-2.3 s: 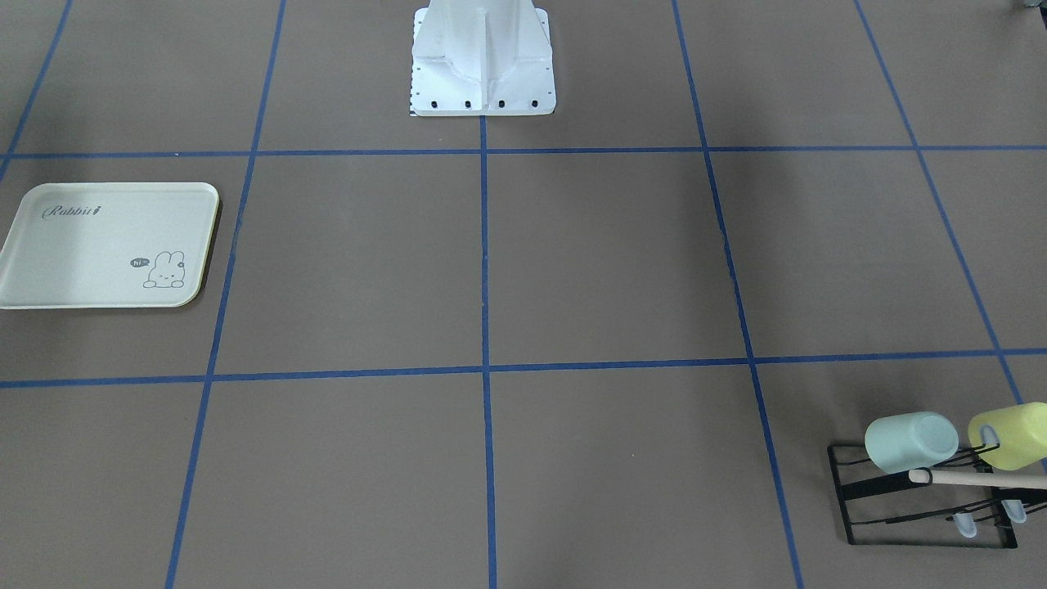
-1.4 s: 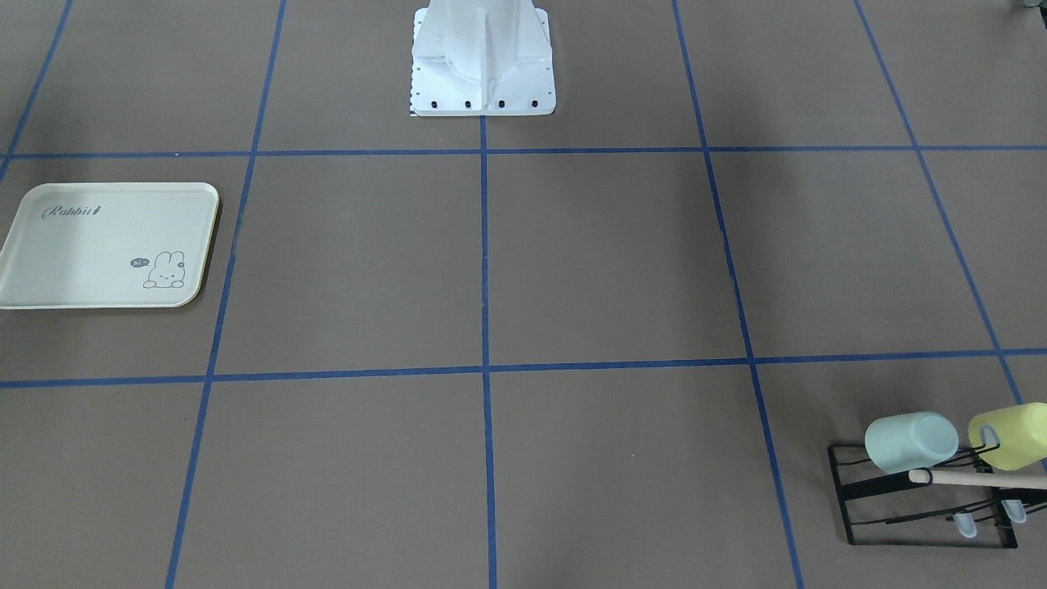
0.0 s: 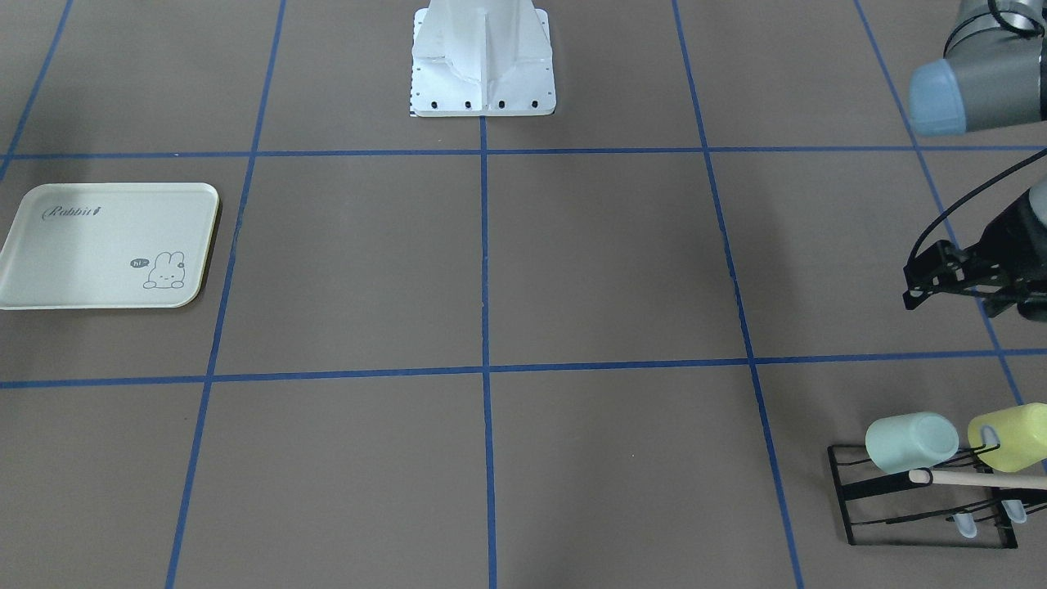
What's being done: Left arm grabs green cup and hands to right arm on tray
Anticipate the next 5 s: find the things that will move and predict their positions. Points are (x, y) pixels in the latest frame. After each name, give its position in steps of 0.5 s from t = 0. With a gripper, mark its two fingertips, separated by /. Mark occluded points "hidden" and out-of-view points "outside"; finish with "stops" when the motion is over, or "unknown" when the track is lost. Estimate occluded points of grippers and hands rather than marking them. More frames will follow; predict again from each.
pale green cup: (911, 442) (911, 442) (911, 442) (911, 442) (912, 442) (916, 444) (919, 445) (925, 441) (937, 409) (950, 377) (922, 329)
robot's left gripper: (984, 310)/(910, 302) (947, 369)/(876, 363) (945, 401)/(875, 397) (945, 415)/(875, 410) (946, 427)/(875, 424) (953, 433)/(883, 429) (945, 438)/(895, 436) (955, 440)/(902, 439) (970, 422)/(917, 420) (989, 371)/(932, 370) (965, 304)/(910, 303)
robot's right gripper: outside outside outside outside outside outside outside outside outside outside (13, 258)/outside

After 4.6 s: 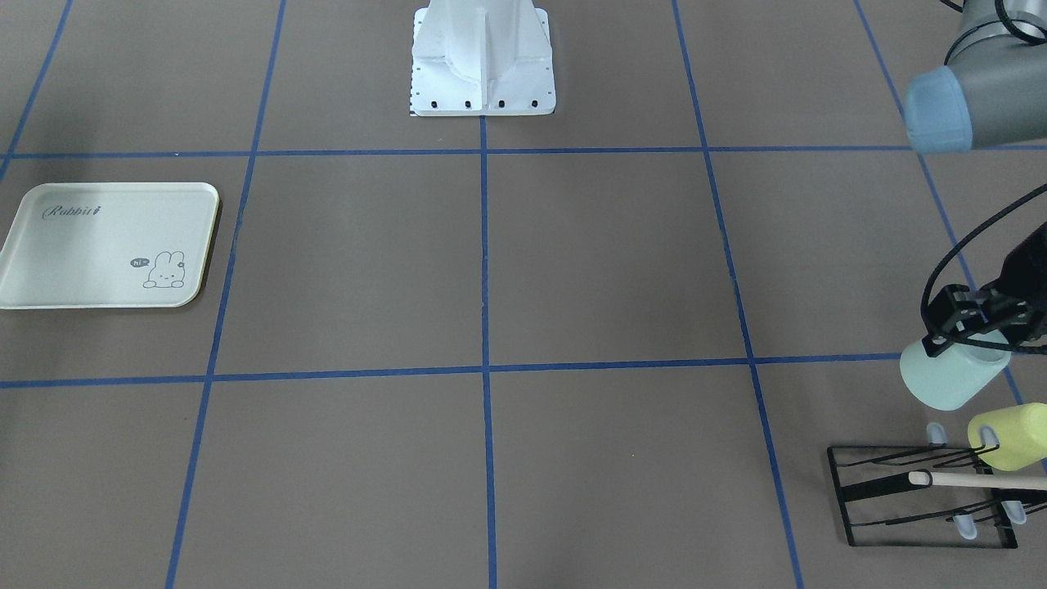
pale green cup: (954, 368) (909, 312) (860, 257) (767, 202) (673, 148) (627, 136) (586, 130) (561, 100) (543, 61) (529, 31) (524, 25)
robot's left gripper: (989, 351)/(932, 351) (951, 287)/(898, 285) (889, 239)/(844, 238) (775, 168)/(739, 164) (700, 127)/(668, 117) (624, 127)/(597, 106) (584, 125)/(577, 102) (561, 93)/(568, 71) (535, 53)/(542, 33) (537, 27)/(553, 5) (531, 23)/(548, 4)
robot's right gripper: outside (50, 263)/outside (117, 265)/(57, 272) (194, 262)/(138, 270) (279, 243)/(229, 252) (325, 216)/(283, 229) (369, 190)/(330, 205) (401, 136)/(371, 161) (419, 76)/(406, 111) (426, 24)/(423, 68) (432, 12)/(433, 59)

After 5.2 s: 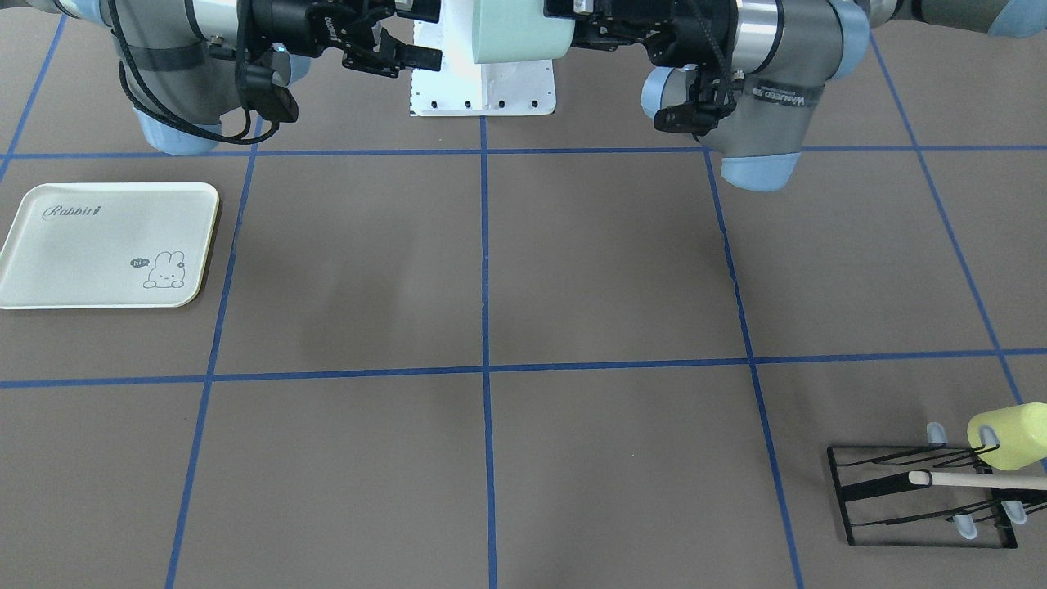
pale green cup: (522, 23) (512, 21) (503, 19) (496, 15) (489, 11) (486, 11) (482, 11) (461, 20) (379, 73) (260, 153) (171, 203)
robot's left gripper: (526, 20)/(542, 1) (514, 17)/outside (508, 16)/outside (498, 9)/outside (494, 9)/outside (495, 14)/outside (504, 20)/outside (520, 25)/outside (572, 113)/(588, 91) (743, 186)/(742, 155) (944, 237)/(929, 206)
robot's right gripper: (442, 13)/(442, 60) (458, 12)/(457, 56) (460, 11)/(459, 55) (463, 14)/(462, 54) (466, 8)/(465, 41) (469, 15)/(469, 28) (465, 20)/(465, 22) (447, 22)/(447, 23) (363, 79)/(363, 80) (245, 159)/(244, 160) (132, 203)/(131, 204)

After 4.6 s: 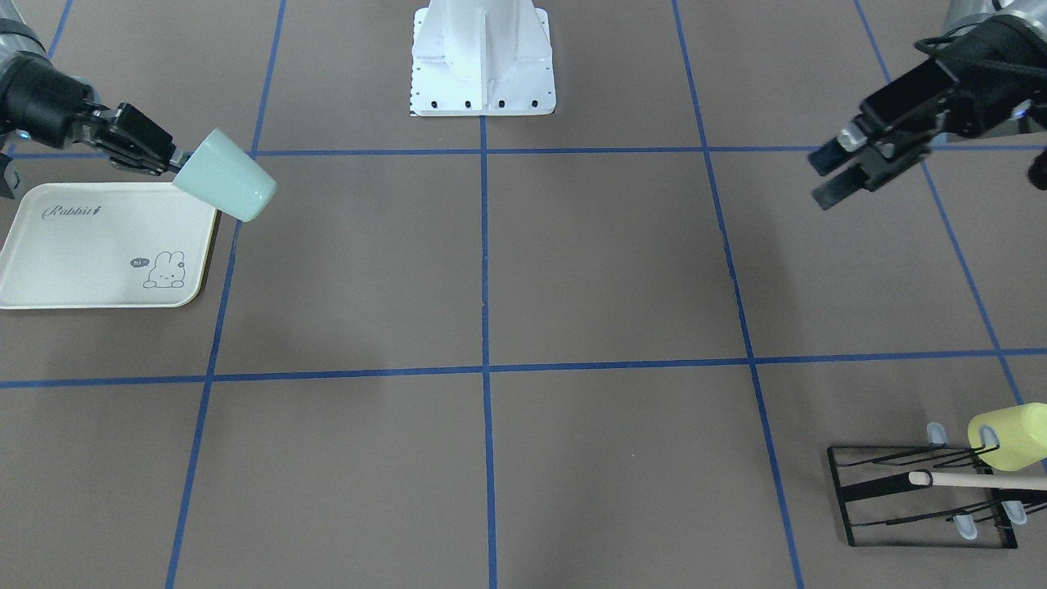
pale green cup: (226, 177) (148, 214) (96, 234) (92, 225) (87, 216) stops
robot's left gripper: (816, 203)/(813, 169) (980, 249)/(958, 222) outside/(1032, 265) outside outside/(1040, 218) outside/(1020, 208) outside/(1012, 204) outside/(1010, 204) outside/(1010, 202) outside/(1017, 189) outside/(1024, 164)
robot's right gripper: (208, 176)/(208, 177) (112, 211)/(111, 212) (63, 236)/(61, 236) (56, 223)/(54, 223) (62, 209)/(60, 209) (61, 206)/(59, 206) (63, 208)/(60, 208) (70, 207)/(29, 204) outside outside outside

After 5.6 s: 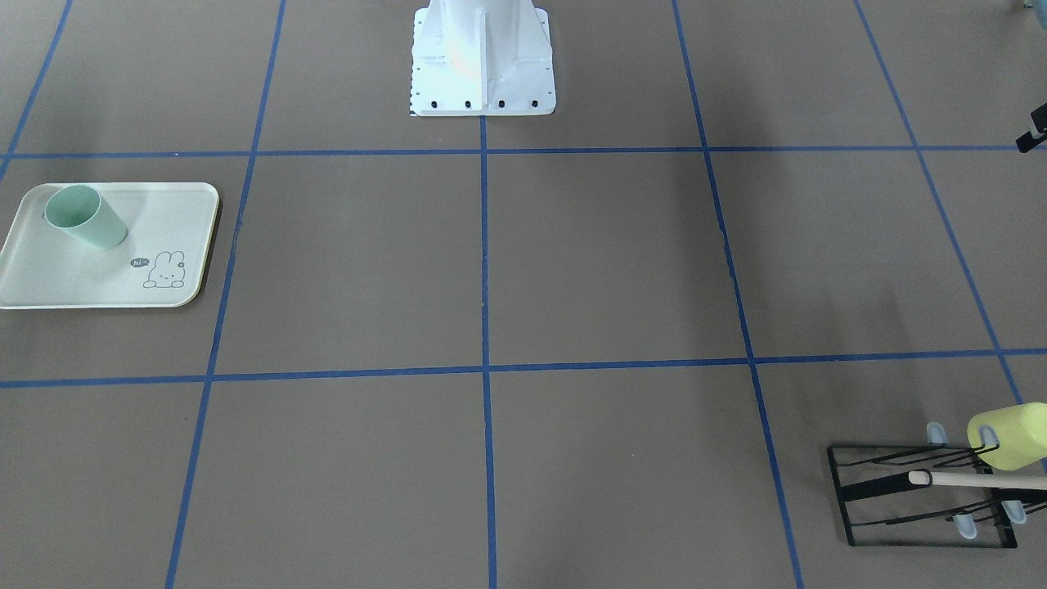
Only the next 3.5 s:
robot's left gripper: outside/(1021, 149) outside/(1022, 149) outside/(1023, 147) outside/(1024, 143) outside/(1024, 139) outside/(1045, 134) stops

